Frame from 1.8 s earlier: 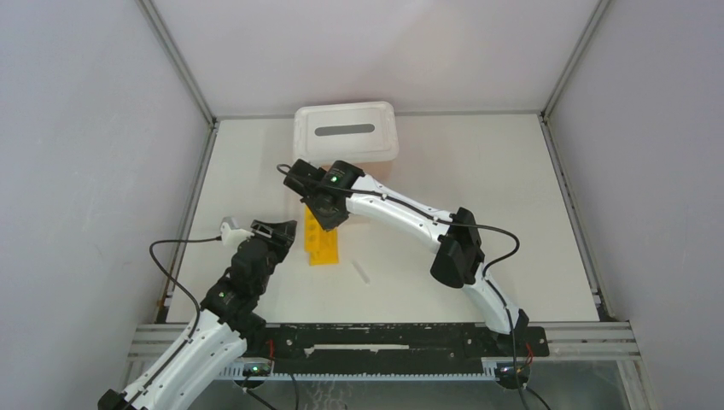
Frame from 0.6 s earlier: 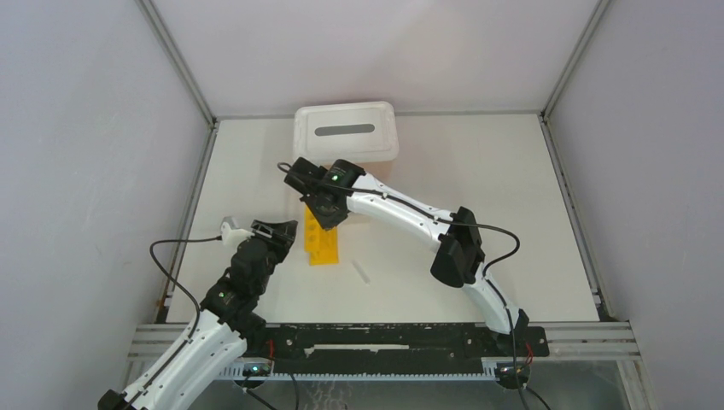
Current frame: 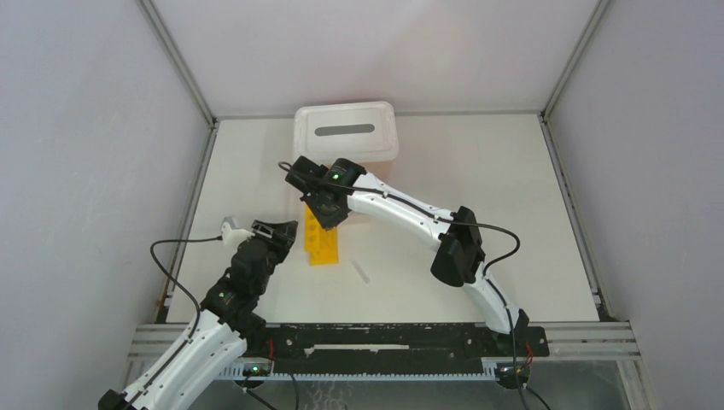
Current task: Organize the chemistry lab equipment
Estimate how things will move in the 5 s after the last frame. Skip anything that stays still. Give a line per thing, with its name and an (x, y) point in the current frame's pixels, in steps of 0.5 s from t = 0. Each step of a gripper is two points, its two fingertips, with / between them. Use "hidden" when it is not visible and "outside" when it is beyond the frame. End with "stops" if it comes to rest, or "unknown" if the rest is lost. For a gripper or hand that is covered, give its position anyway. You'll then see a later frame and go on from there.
robot's right gripper: (333, 224)/(335, 223) (329, 225)/(336, 220) (329, 223)/(337, 218) (327, 221)/(335, 216) (346, 220)/(346, 220) (339, 227)/(339, 227) (338, 229)/(338, 229) (345, 239)/(345, 239) (340, 240)/(340, 240) (334, 234)/(334, 234) (335, 228)/(335, 228)

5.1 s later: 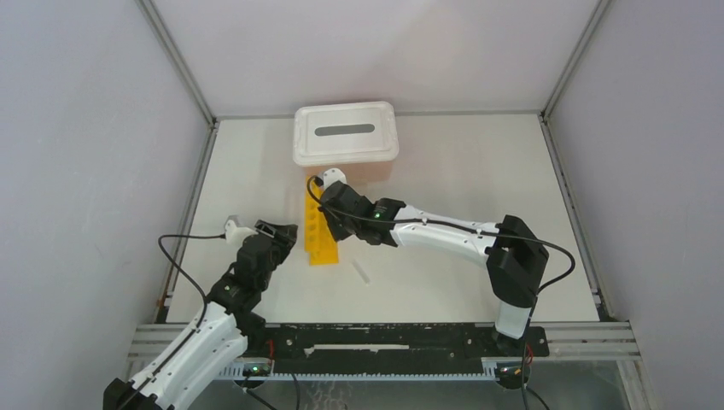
robot's right gripper: (334, 225)/(334, 225) (327, 225)/(327, 225) (330, 219)/(330, 219) (340, 234)/(340, 234) (340, 233)/(340, 233) (344, 238)/(344, 237) (346, 260)/(359, 251) (369, 277)/(379, 270) (363, 278)/(372, 271) (361, 280)/(370, 273) (359, 281)/(367, 276)

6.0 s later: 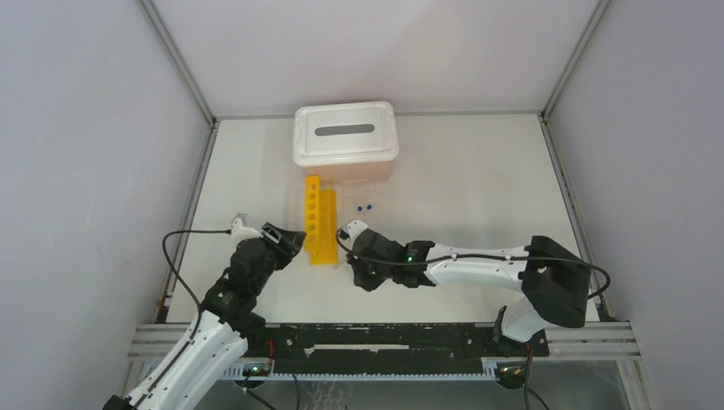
clear test tube: hidden (343, 271) (342, 271) (340, 270) (339, 270) (338, 269) (340, 268) (341, 257) (343, 241) (345, 232) (347, 230)
robot's left gripper: (292, 243)/(302, 233) (314, 245)/(323, 239) (329, 256)/(336, 252) (334, 260)/(339, 258) (337, 264)/(341, 263) (340, 263)/(340, 262) (340, 261)/(341, 261) (339, 252)/(340, 251) (336, 233)/(336, 231) (336, 225)/(335, 224) (338, 225)/(338, 224)
robot's right gripper: (358, 280)/(358, 279) (351, 273)/(351, 273) (351, 275)/(352, 275) (352, 274)/(352, 274) (351, 276)/(351, 275) (348, 273)/(348, 273) (349, 270)/(351, 266) (350, 258)/(356, 248) (362, 238)/(369, 233) (356, 229)/(361, 225) (353, 231)/(358, 228)

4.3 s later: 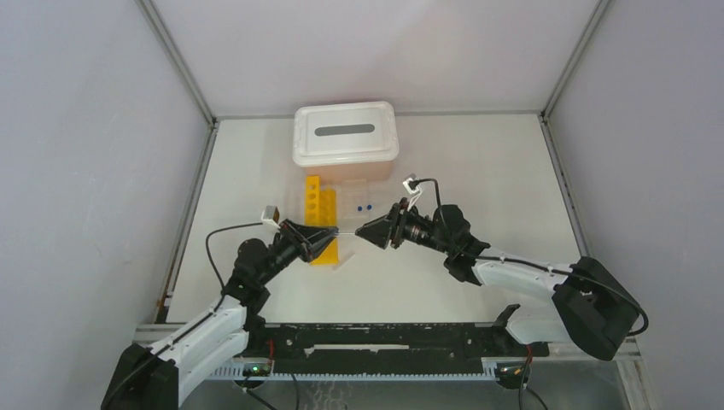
clear test tube: (345, 233) (346, 230) (347, 230) (348, 230) (348, 230) (348, 230) (347, 227) (337, 210) hidden hidden hidden
robot's left gripper: (336, 229)/(336, 227) (337, 225)/(336, 223) (339, 226)/(338, 224) (340, 226)/(340, 224) (341, 225)/(340, 224) (341, 225)/(341, 224) (342, 228)/(340, 220) (327, 235)/(328, 227) (299, 242)/(306, 233) (291, 243)/(300, 234) (300, 241)/(307, 233)
robot's right gripper: (357, 230)/(363, 225) (354, 230)/(359, 227) (352, 230)/(356, 228) (352, 230)/(354, 228) (351, 228)/(353, 227) (351, 226)/(352, 226) (351, 226)/(352, 226) (343, 213)/(344, 212) (327, 208)/(330, 207) (341, 216)/(343, 215) (343, 217)/(346, 216)

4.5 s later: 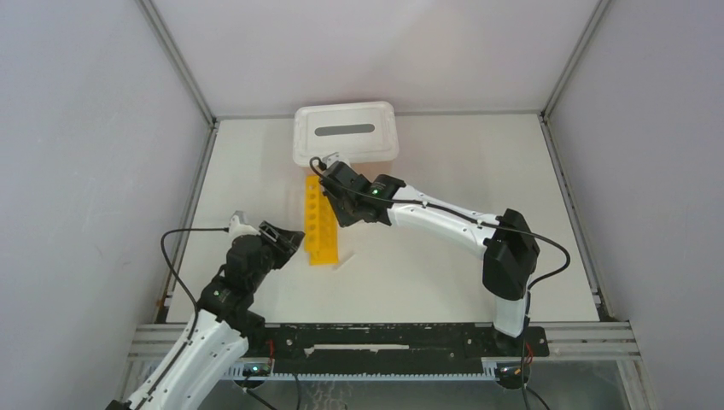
robot's left gripper: (292, 242)/(301, 233) (301, 242)/(308, 235) (309, 238)/(311, 236) (310, 237)/(310, 236) (310, 240)/(311, 240) (313, 245)/(313, 245) (315, 247)/(315, 246) stops
robot's right gripper: (342, 217)/(344, 216) (343, 217)/(346, 216) (343, 218)/(345, 217) (343, 220)/(345, 219) (340, 225)/(342, 223) (341, 227)/(343, 225) (342, 232)/(344, 230) (340, 231)/(342, 229) (338, 231)/(340, 229) (338, 236)/(340, 235) (338, 238)/(339, 236)

